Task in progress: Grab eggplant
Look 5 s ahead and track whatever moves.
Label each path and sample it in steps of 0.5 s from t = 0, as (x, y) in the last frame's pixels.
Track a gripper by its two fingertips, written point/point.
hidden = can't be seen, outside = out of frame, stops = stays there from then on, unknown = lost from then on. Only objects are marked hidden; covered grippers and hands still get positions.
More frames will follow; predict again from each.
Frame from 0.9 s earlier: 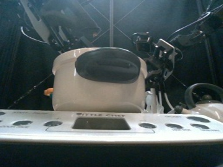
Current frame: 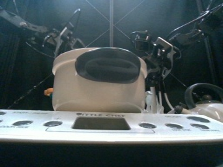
left gripper: (91, 71)/(82, 73) (94, 86)/(79, 87) (94, 91)/(80, 93) (90, 96)/(77, 97) (87, 98)/(75, 99) (89, 97)/(77, 98) (91, 96)/(80, 97) (88, 98)/(77, 99) (88, 98)/(78, 99) (88, 97)/(79, 98) (91, 94)/(82, 95)
right gripper: (132, 91)/(141, 96) (132, 92)/(141, 97) (131, 94)/(140, 98) (128, 93)/(137, 98) (126, 93)/(135, 97) (126, 93)/(135, 97) (126, 93)/(135, 98) (125, 95)/(133, 101) (124, 93)/(132, 100) stops

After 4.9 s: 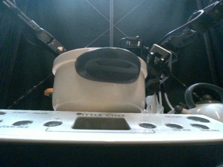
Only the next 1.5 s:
left gripper: (91, 94)/(82, 95) (90, 96)/(82, 97) (88, 97)/(80, 98) (85, 98)/(78, 99)

